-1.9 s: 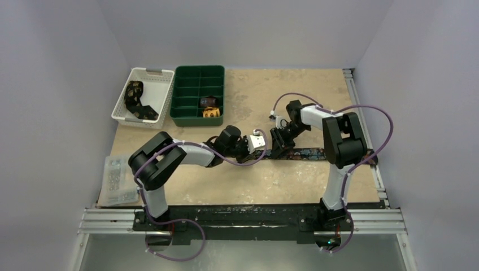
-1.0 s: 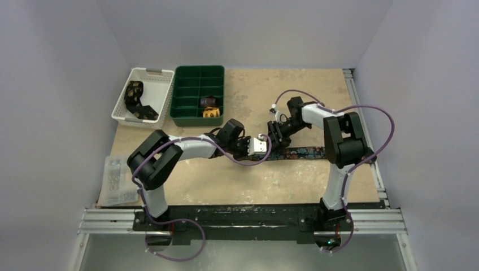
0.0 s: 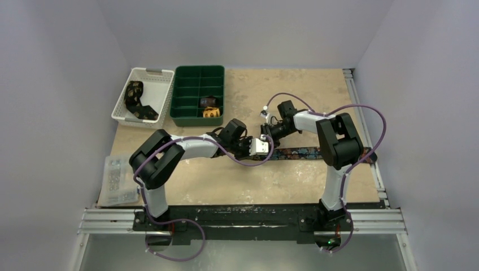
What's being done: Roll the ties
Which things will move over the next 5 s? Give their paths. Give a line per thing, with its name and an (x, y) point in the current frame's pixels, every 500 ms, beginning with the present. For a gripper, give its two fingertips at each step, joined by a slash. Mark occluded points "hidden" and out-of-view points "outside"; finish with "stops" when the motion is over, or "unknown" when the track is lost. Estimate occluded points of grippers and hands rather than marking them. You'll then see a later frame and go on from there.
robot's right gripper: (255, 154)/(255, 154) (256, 155)/(256, 155) (259, 158)/(259, 158) (260, 158)/(260, 158) (260, 158)/(260, 158) (277, 140)/(279, 139) (283, 143)/(284, 143) (286, 153)/(288, 152) (317, 132)/(322, 131) (339, 145)/(347, 144) (339, 154)/(343, 154)

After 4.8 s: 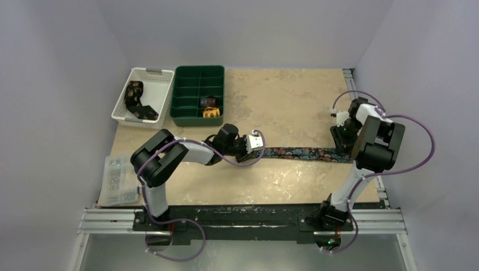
robot's right gripper: (338, 154)/(345, 153) (341, 154)/(341, 154) (343, 152)/(345, 151) (343, 154)/(343, 154) (348, 152)/(348, 152) (349, 140)/(356, 139) (344, 155)/(350, 154) (345, 154)/(350, 153) (340, 121)/(354, 120) (306, 119)/(314, 123) (261, 147)/(264, 148)

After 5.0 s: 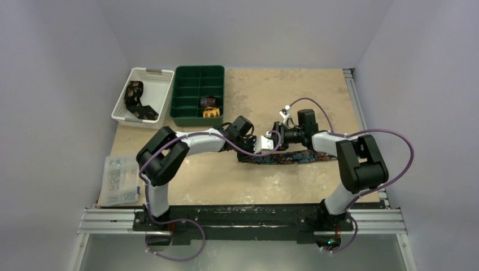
robot's left gripper: (253, 158)/(253, 162) (253, 158)/(253, 162) (253, 158)/(253, 162) (253, 158)/(253, 162) (253, 158)/(253, 162) (253, 158)/(253, 162) (252, 158)/(252, 161) (252, 156)/(252, 163) (248, 155)/(249, 164) (248, 150)/(251, 161) (252, 155)/(252, 160)
robot's right gripper: (260, 147)/(262, 149) (252, 153)/(256, 154) (252, 155)/(256, 156) (252, 155)/(256, 156) (253, 156)/(256, 157) (253, 156)/(258, 159) (252, 157)/(253, 157) (253, 157)/(253, 157) (255, 157)/(255, 157) stops

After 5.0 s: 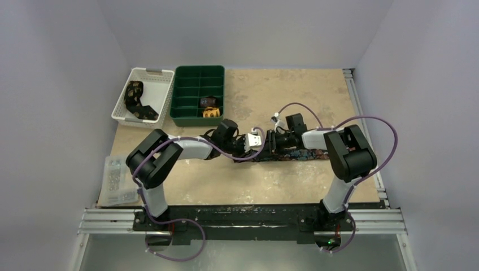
robot's left gripper: (252, 155)/(253, 160) (252, 156)/(252, 160) (252, 156)/(252, 161) (252, 156)/(252, 161) (251, 153)/(252, 167) (255, 148)/(258, 161) (255, 154)/(256, 158) (254, 155)/(254, 159) (252, 152)/(253, 162) (260, 147)/(262, 158) (260, 154)/(260, 159)

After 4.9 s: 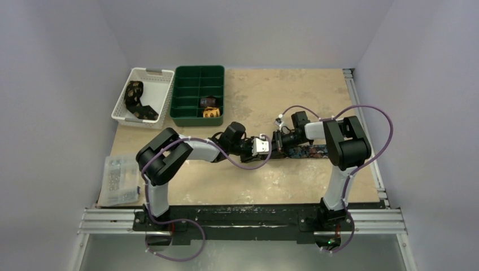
robot's left gripper: (260, 154)/(260, 159) (258, 155)/(258, 160) (255, 154)/(257, 158) (255, 154)/(256, 159) (255, 154)/(256, 159) (253, 153)/(255, 163) (253, 133)/(260, 152) (252, 140)/(257, 158) (258, 152)/(260, 164) (258, 155)/(259, 161) (254, 156)/(254, 161)
robot's right gripper: (264, 159)/(264, 159) (267, 149)/(269, 150) (268, 155)/(270, 156) (268, 153)/(271, 155) (256, 152)/(260, 154) (258, 154)/(258, 154) (259, 154)/(259, 154) (260, 155)/(260, 155) (261, 155)/(262, 155) (262, 155)/(264, 156) (263, 151)/(268, 153)

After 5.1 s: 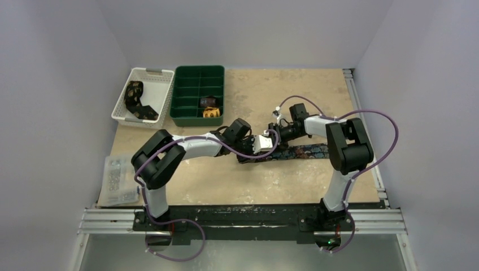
robot's left gripper: (253, 155)/(254, 161) (253, 156)/(254, 161) (253, 154)/(255, 165) (257, 151)/(260, 160) (258, 154)/(259, 159) (257, 154)/(257, 160) (255, 155)/(256, 160) (255, 151)/(257, 164) (265, 146)/(267, 159) (264, 156)/(265, 160) (264, 155)/(264, 159)
robot's right gripper: (260, 152)/(265, 153) (255, 154)/(258, 156) (257, 155)/(257, 155) (261, 155)/(261, 155) (263, 155)/(263, 155) (265, 149)/(269, 150) (259, 153)/(263, 154) (264, 155)/(264, 155) (268, 157)/(268, 157) (269, 158)/(269, 158) (276, 154)/(278, 155)

